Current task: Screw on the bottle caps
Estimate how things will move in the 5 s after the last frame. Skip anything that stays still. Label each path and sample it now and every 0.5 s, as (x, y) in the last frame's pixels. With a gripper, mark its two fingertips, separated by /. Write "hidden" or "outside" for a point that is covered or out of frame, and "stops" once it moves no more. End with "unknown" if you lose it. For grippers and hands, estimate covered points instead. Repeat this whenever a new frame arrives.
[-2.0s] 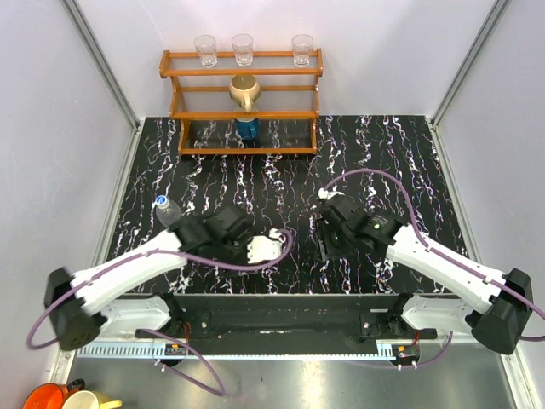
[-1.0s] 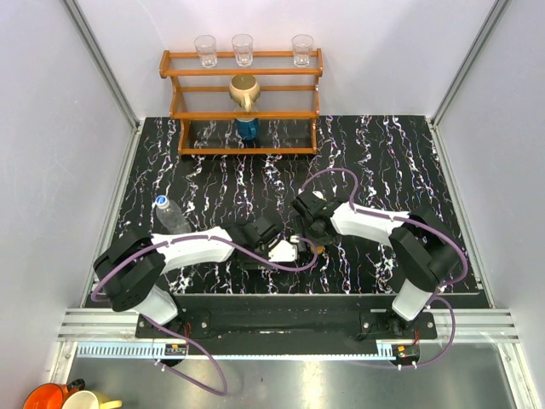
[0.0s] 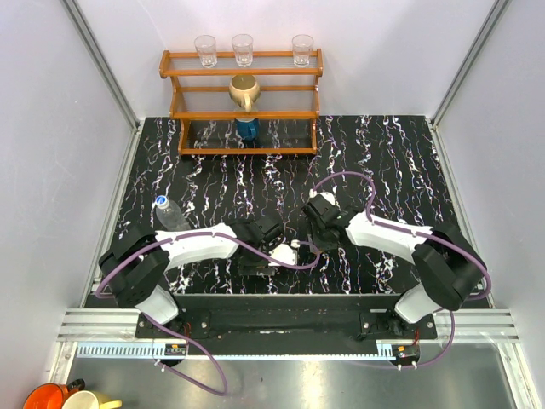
orange bottle: hidden (272, 257) (271, 259) (272, 260) (271, 259) (271, 259) (272, 259) (274, 258) (272, 253) (270, 232) (260, 233)
orange bottle cap: (317, 249) (316, 250) (315, 250) (315, 250) (315, 250) (315, 250) (315, 250) (315, 250) hidden (321, 222) (318, 220)
left gripper: (274, 273)/(274, 251) (274, 269)/(271, 249) (273, 267)/(269, 250) (274, 268)/(269, 251) (274, 268)/(267, 251) (274, 269)/(266, 251) (278, 269)/(267, 251) (280, 267)/(269, 250) (277, 261)/(267, 246) (270, 242)/(262, 224) (253, 248)/(250, 223)
right gripper: (316, 253)/(317, 244) (315, 254)/(316, 244) (314, 254)/(315, 245) (313, 254)/(315, 245) (313, 254)/(315, 245) (313, 254)/(315, 245) (313, 254)/(315, 245) (313, 254)/(314, 245) (316, 254)/(317, 245) (320, 241)/(321, 230) (317, 228)/(321, 215)

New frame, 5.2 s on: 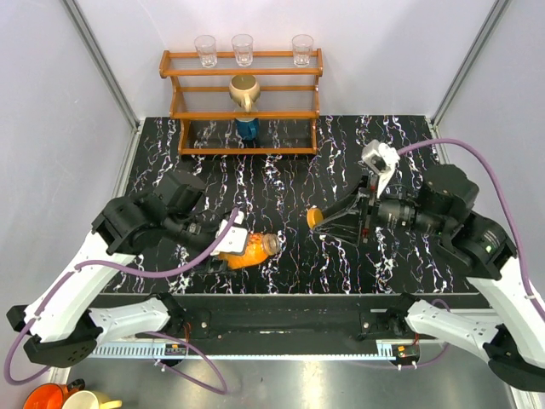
orange bottle: (249, 250) (261, 242) (268, 231) (270, 228) (265, 234) (262, 239) (262, 238) (262, 234) (259, 230) (258, 222) (256, 215)
orange bottle cap: (314, 218) (305, 222) (301, 222) (298, 219) (293, 223) (290, 228) (290, 228) (287, 224) (283, 220) (280, 213) (276, 204)
left gripper: (240, 268)/(241, 238) (250, 265)/(249, 231) (257, 256)/(254, 220) (259, 255)/(255, 218) (254, 261)/(252, 224) (251, 266)/(249, 228) (251, 263)/(250, 226) (253, 259)/(249, 223) (250, 255)/(247, 218) (248, 245)/(246, 210) (247, 240)/(243, 205)
right gripper: (313, 228)/(320, 213) (307, 232)/(311, 216) (304, 231)/(307, 214) (302, 228)/(304, 211) (297, 233)/(298, 215) (294, 238)/(295, 220) (294, 237)/(295, 221) (291, 231)/(293, 217) (286, 225)/(289, 214) (283, 216)/(288, 208) (278, 205)/(284, 198)

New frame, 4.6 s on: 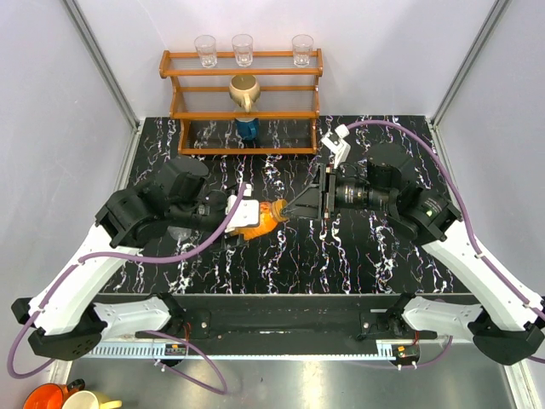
orange bottle: (258, 219) (255, 214) (254, 205) (244, 202) (246, 222) (248, 231) (246, 232) (249, 222) (249, 216) (246, 210) (241, 200)
orange bottle cap: (280, 210) (274, 201) (274, 188) (261, 181) (258, 201) (258, 211) (255, 212) (259, 202) (260, 196) (258, 189) (251, 178)
left gripper: (248, 242)/(247, 207) (247, 239)/(242, 204) (248, 232)/(239, 195) (249, 232)/(236, 192) (255, 256)/(239, 206) (254, 265)/(241, 210) (252, 264)/(240, 211) (257, 255)/(242, 202) (257, 250)/(241, 198) (255, 243)/(238, 195) (253, 227)/(232, 188)
right gripper: (283, 212)/(288, 205) (276, 202)/(283, 195) (269, 209)/(282, 193) (295, 233)/(307, 206) (307, 224)/(299, 163) (274, 225)/(253, 171) (268, 222)/(240, 178) (264, 222)/(241, 189) (259, 215)/(241, 188) (251, 203)/(241, 180) (241, 186)/(241, 169)

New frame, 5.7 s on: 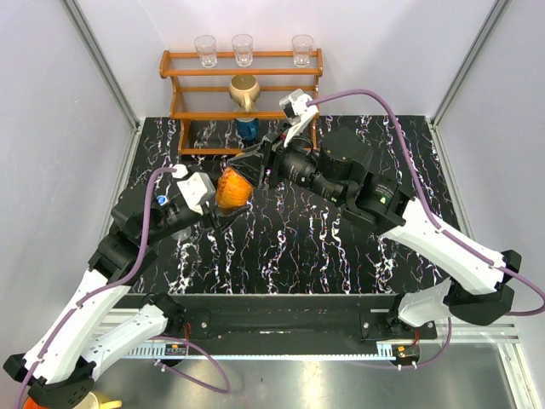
orange bottle: (234, 186) (231, 197) (242, 239) (241, 243) (241, 242) (242, 229) (239, 198) (232, 180) (234, 198) (243, 229) (244, 240)
orange bottle cap: (242, 164) (237, 176) (249, 221) (249, 227) (249, 226) (248, 211) (242, 176) (237, 158) (237, 177) (248, 210) (251, 223)
left gripper: (250, 207)/(225, 178) (245, 222)/(222, 188) (246, 270)/(236, 219) (244, 275)/(235, 222) (244, 274)/(235, 221) (249, 259)/(234, 210) (253, 224)/(229, 188) (247, 204)/(221, 176) (248, 224)/(224, 187) (250, 259)/(235, 210) (247, 271)/(236, 217)
right gripper: (228, 163)/(241, 154) (240, 198)/(252, 162) (253, 245)/(240, 188) (249, 258)/(225, 215) (248, 247)/(230, 218) (241, 224)/(232, 201) (232, 184)/(236, 165) (234, 166)/(251, 150) (248, 191)/(265, 154) (255, 228)/(250, 185) (250, 249)/(231, 213)

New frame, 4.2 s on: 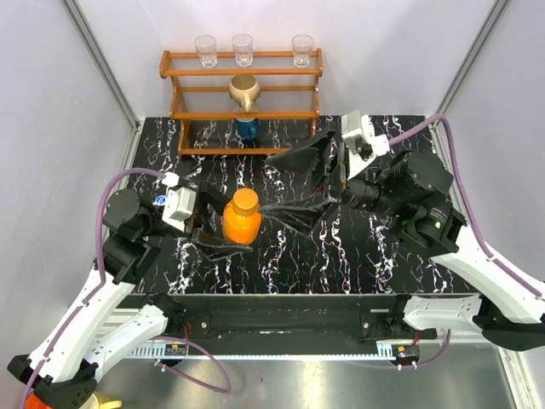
orange bottle: (242, 219) (243, 236) (244, 239) (241, 240) (241, 234) (244, 219) (242, 199) (242, 196) (244, 221) (244, 225) (245, 217)
orange bottle cap: (245, 199) (250, 218) (250, 222) (246, 224) (245, 217) (247, 199) (248, 179) (249, 176) (252, 203) (251, 208) (251, 199)
left gripper: (252, 249)/(234, 204) (248, 267)/(236, 214) (247, 271)/(236, 217) (246, 271)/(235, 218) (248, 265)/(235, 214) (255, 248)/(235, 203) (255, 225)/(231, 191) (254, 221)/(230, 190) (254, 249)/(236, 206) (252, 255)/(237, 208) (251, 244)/(233, 201)
right gripper: (259, 210)/(266, 161) (252, 241)/(239, 202) (250, 249)/(230, 214) (249, 245)/(232, 212) (247, 232)/(236, 204) (243, 212)/(241, 187) (247, 189)/(252, 171) (254, 195)/(262, 167) (249, 221)/(250, 178) (243, 227)/(238, 191) (240, 215)/(239, 190)

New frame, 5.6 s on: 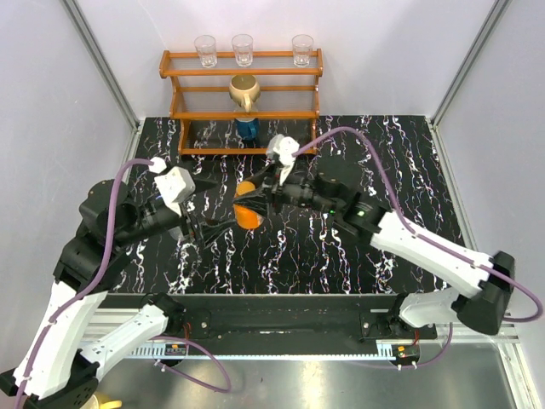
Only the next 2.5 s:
orange bottle: (248, 207) (228, 221) (218, 222) stops
orange bottle cap: (245, 189) (222, 208) (214, 210) (217, 211) stops
left gripper: (236, 222)/(218, 183) (213, 218)/(203, 204) (209, 227)/(203, 208) (209, 222)/(206, 201) (214, 209)/(218, 186) (213, 199)/(223, 176)
right gripper: (234, 200)/(244, 181) (216, 214)/(223, 202) (210, 217)/(216, 205) (216, 219)/(224, 203) (229, 218)/(231, 194) (247, 211)/(245, 181)

